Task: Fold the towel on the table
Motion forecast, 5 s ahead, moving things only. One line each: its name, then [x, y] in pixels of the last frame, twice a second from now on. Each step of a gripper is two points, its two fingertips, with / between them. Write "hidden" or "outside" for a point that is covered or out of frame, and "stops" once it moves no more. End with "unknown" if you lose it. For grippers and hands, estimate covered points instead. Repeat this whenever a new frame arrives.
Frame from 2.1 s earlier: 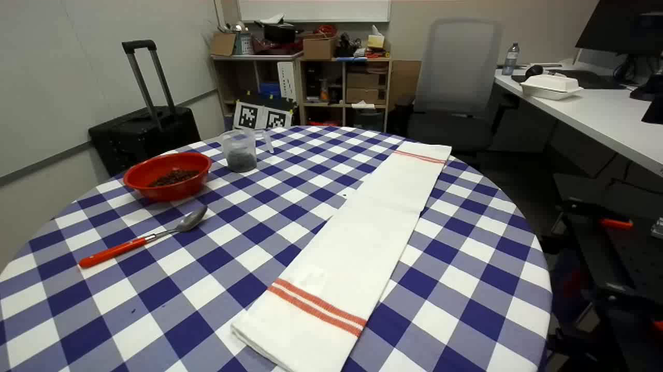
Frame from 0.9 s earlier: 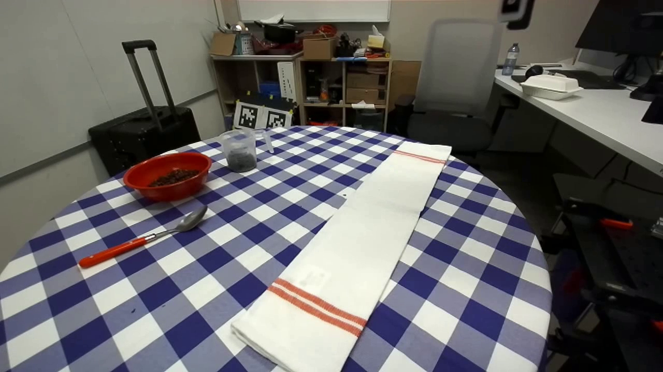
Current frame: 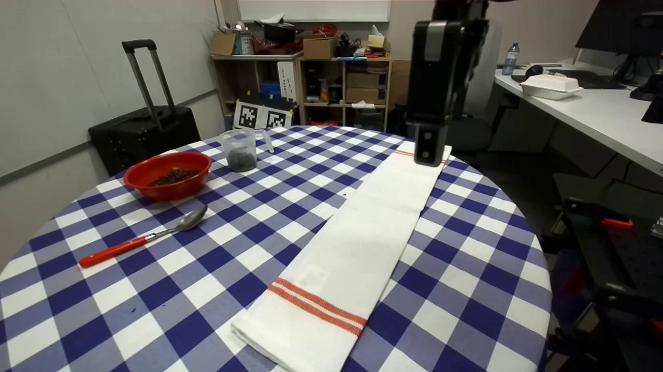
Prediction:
white towel with red stripes: [352, 253] [352, 253] [352, 253] [352, 253] [353, 253] [354, 254] [355, 255] [357, 257] [354, 262] [327, 266] [262, 256]
gripper: [446, 121]/[424, 163] [367, 150]/[330, 192] [306, 200]/[260, 250] [273, 235]/[225, 293] [266, 256]/[217, 315] [277, 270]/[229, 327] [271, 292]/[246, 321] [260, 314]/[259, 315] [262, 318]/[261, 319] [224, 291]/[223, 292] [140, 210]/[138, 211]

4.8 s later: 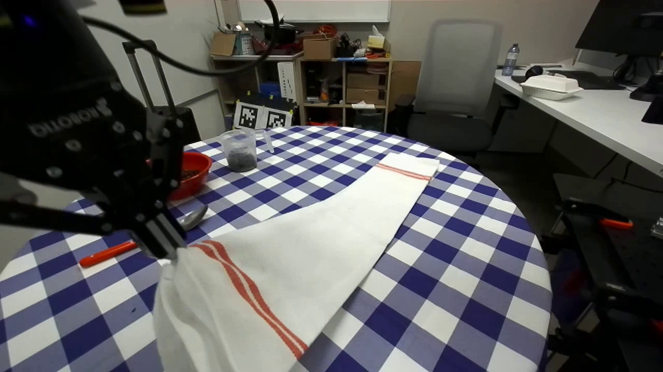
white towel with red stripes: [292, 271] [217, 235] [243, 184] [284, 147] [344, 139] [391, 127] [418, 118] [426, 116] [435, 114] [428, 121] [421, 131]
gripper: [175, 251]/[174, 253] [118, 138]/[116, 139] [143, 56]/[141, 56] [212, 6]/[211, 6] outside outside outside [441, 1]/[441, 2] [448, 0]/[448, 1] [427, 35]/[427, 35] [398, 60]/[398, 60]

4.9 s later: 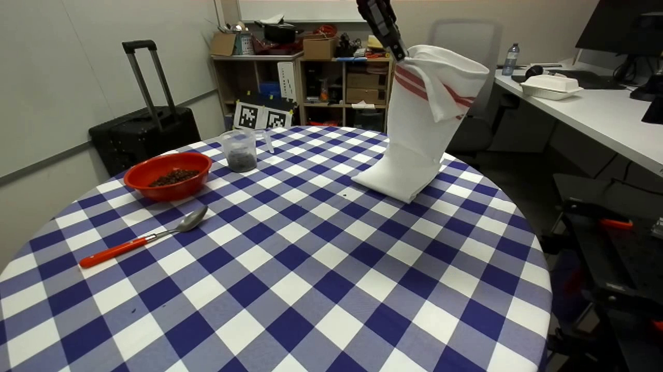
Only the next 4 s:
white towel with red stripes: [423, 128] [412, 149] [406, 157] [402, 159] [399, 160] [397, 167] [396, 174] stops
gripper: [401, 57]/[402, 57] [389, 94]/[390, 95] [382, 126]/[382, 126] [391, 105]/[391, 105] [382, 117]/[382, 117] [378, 126]/[378, 126] [377, 121]/[382, 135] [399, 94]/[401, 121] [482, 50]/[481, 60]

